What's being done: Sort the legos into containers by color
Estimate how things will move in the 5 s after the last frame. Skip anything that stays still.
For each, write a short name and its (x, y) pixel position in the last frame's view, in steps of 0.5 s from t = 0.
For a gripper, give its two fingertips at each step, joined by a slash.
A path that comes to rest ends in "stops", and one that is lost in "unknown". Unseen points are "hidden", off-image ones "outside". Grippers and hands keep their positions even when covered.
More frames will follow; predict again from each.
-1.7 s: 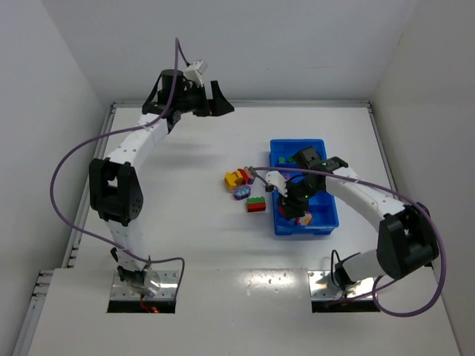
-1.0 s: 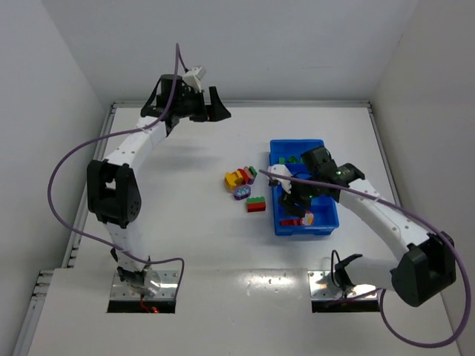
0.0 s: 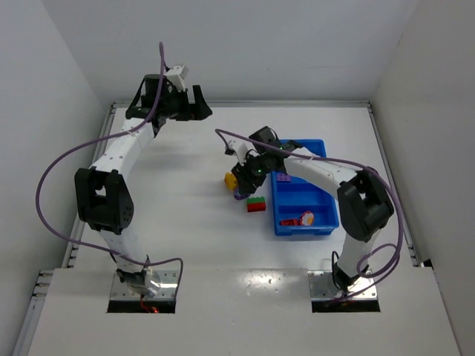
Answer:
purple oval printed brick: (242, 192) (242, 192) (242, 192) (241, 193) (237, 194) (232, 193) (247, 183) (275, 174) hidden hidden (310, 179)
robot's left gripper: (190, 111)/(210, 111) (190, 112)/(211, 112) (190, 112)/(211, 112) (191, 115)/(212, 114) (191, 115)/(211, 115) (191, 116)/(211, 116) (191, 116)/(211, 116) (196, 117)/(215, 117) (197, 118)/(216, 118) (197, 119)/(216, 119) (207, 158)/(222, 167)
robot's right gripper: (240, 193)/(245, 184) (245, 200)/(249, 194) (244, 203)/(250, 193) (240, 197)/(248, 183) (236, 203)/(241, 189) (239, 202)/(241, 194) (244, 182)/(247, 173) (286, 185)/(291, 176) (299, 182)/(304, 175) (299, 181)/(306, 171) (295, 166)/(304, 155)

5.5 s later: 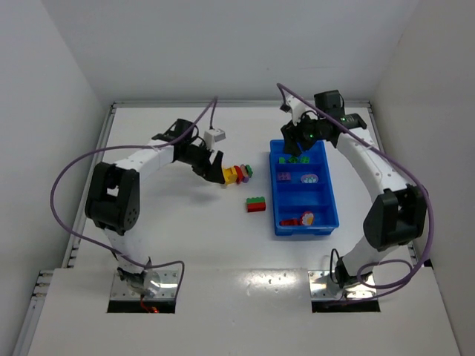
yellow rectangular brick: (225, 177) (225, 177) (225, 177) (225, 177) (225, 177) (225, 175) (228, 168) (230, 164) stops
yellow rounded brick: (232, 175) (232, 175) (232, 175) (232, 175) (232, 175) (233, 174) (236, 168) (238, 164) stops
red, tan and purple brick stack: (241, 174) (241, 174) (241, 174) (241, 174) (241, 174) (242, 173) (245, 167) (248, 164) (249, 166) stops
small green brick: (249, 171) (249, 171) (249, 171) (249, 171) (249, 171) (249, 170) (254, 166) (257, 164) (258, 166) (262, 167) (263, 166)
robot's left gripper: (214, 174)/(224, 181) (213, 175)/(222, 172) (212, 173)/(219, 166) (212, 176)/(220, 167) (213, 180)/(221, 171) (222, 179)/(227, 172) (225, 173)/(228, 169) (227, 165)/(230, 162) (228, 164)/(231, 161) (232, 165)/(236, 162) (233, 164)/(237, 162)
robot's right gripper: (284, 151)/(294, 141) (285, 154)/(294, 144) (285, 158)/(294, 148) (285, 158)/(294, 149) (285, 159)/(294, 149) (286, 160)/(295, 150) (280, 163)/(287, 153) (250, 157)/(253, 144) (242, 173)/(241, 158) (241, 171)/(241, 155) (241, 166)/(241, 158)

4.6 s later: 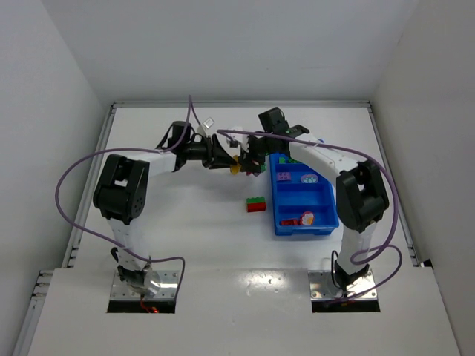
yellow rectangular brick: (234, 165) (234, 164) (232, 163) (227, 161) (215, 159) (216, 165) (254, 172) (278, 175) (291, 177) (295, 188) (300, 197)
yellow rounded brick: (242, 165) (242, 164) (240, 163) (237, 162) (234, 146) (231, 125) (246, 114) (256, 107) (260, 104) (260, 104) (256, 106)
red, tan and purple brick stack: (252, 167) (252, 167) (250, 166) (249, 165) (244, 151) (238, 134) (250, 123) (259, 117) (263, 115) (263, 114) (259, 116)
small green brick: (262, 167) (263, 166) (260, 165) (259, 165) (253, 153) (246, 138) (255, 130) (263, 124) (267, 121) (268, 121) (263, 124)
robot's left gripper: (233, 165)/(236, 163) (233, 164)/(237, 162) (234, 165)/(237, 163) (226, 160)/(229, 158) (205, 152)/(208, 149) (216, 163)/(220, 164) (252, 171)/(255, 174) (282, 166)/(286, 169) (290, 175)/(293, 178) (288, 184)/(294, 188) (284, 172)/(291, 178)
robot's right gripper: (241, 170)/(241, 154) (241, 167)/(241, 158) (240, 168)/(240, 160) (236, 164)/(236, 156) (236, 159)/(238, 152) (228, 119)/(234, 114) (247, 108)/(254, 106) (258, 101)/(263, 101) stops

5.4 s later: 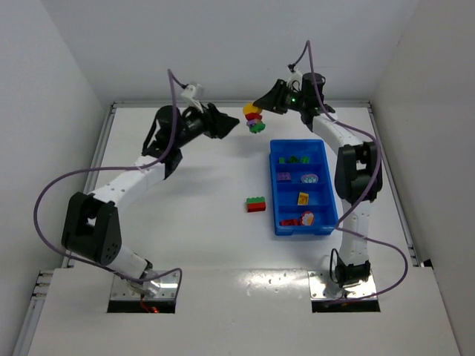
yellow rounded brick: (252, 109) (240, 112) (239, 114) (235, 117) (235, 118) (234, 118) (232, 117) (230, 116) (259, 140) (291, 175) (299, 198)
red, tan and purple brick stack: (253, 119) (242, 122) (241, 125) (238, 128) (239, 128) (239, 128) (236, 146) (221, 176) (208, 193) (203, 199) (203, 199)
small green brick: (258, 128) (246, 130) (245, 133) (241, 136) (243, 135) (244, 135) (239, 153) (223, 173) (213, 184) (209, 191) (209, 191)
robot's left gripper: (228, 116)/(239, 120) (219, 130)/(231, 131) (222, 125)/(235, 125) (225, 125)/(238, 125) (228, 126)/(235, 126) (226, 127)/(239, 127) (228, 127)/(237, 126) (228, 125)/(232, 124) (207, 135)/(223, 133) (201, 134)/(221, 134) (201, 141)/(221, 142)
robot's right gripper: (254, 104)/(258, 105) (243, 106)/(247, 108) (241, 108)/(246, 109) (235, 112)/(240, 112) (234, 113)/(239, 113) (233, 112)/(239, 112) (231, 112)/(237, 111) (230, 110)/(235, 109) (254, 130)/(261, 128) (292, 177)/(297, 171) (294, 194)/(298, 188)

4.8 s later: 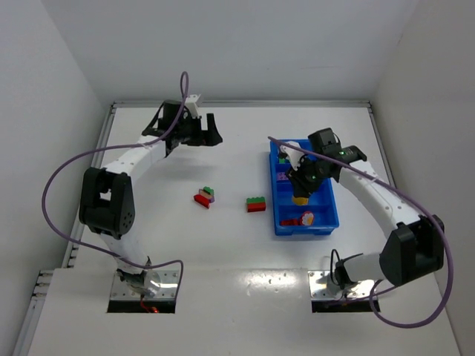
yellow rounded brick: (300, 199) (298, 196) (286, 197) stops
robot's left gripper: (201, 138)/(221, 139) (200, 144)/(220, 145) (194, 158)/(213, 163) (193, 172)/(198, 184) (195, 179)/(193, 196) (198, 183)/(198, 204) (210, 176)/(217, 190) (215, 174)/(228, 183) (208, 183)/(221, 191) (207, 190)/(218, 197) (209, 193)/(215, 197)
robot's right gripper: (295, 194)/(299, 188) (292, 193)/(297, 186) (289, 189)/(299, 176) (285, 181)/(293, 170) stops

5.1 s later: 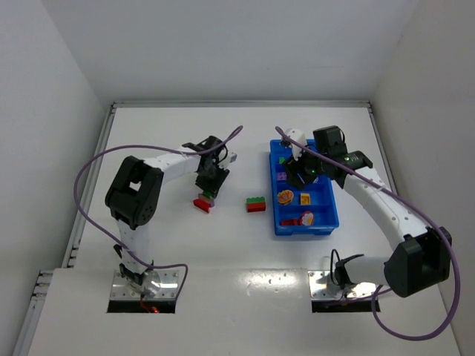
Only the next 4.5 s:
red, tan and purple brick stack: (203, 203) (206, 155) (216, 147) (218, 145) (219, 145) (218, 145) (223, 153) (242, 169) (263, 182) (274, 192)
small green brick: (208, 194) (205, 145) (213, 138) (215, 136) (217, 136) (217, 136) (216, 129) (226, 127) (251, 139) (275, 152)
robot's left gripper: (209, 192)/(215, 196) (206, 142)/(213, 142) (213, 136)/(219, 133) (216, 135)/(222, 132) (217, 135)/(223, 132) (217, 134)/(223, 131) (216, 130)/(222, 126) (216, 125)/(223, 123) (272, 138)/(277, 138) (281, 152)/(286, 152)
robot's right gripper: (287, 182)/(296, 171) (273, 177)/(284, 166) (239, 153)/(249, 149) (223, 147)/(236, 145) (217, 149)/(229, 147) (220, 147)/(226, 147) (226, 158)/(231, 156) (244, 169)/(249, 165) (271, 194)/(277, 188) (279, 198)/(285, 192)

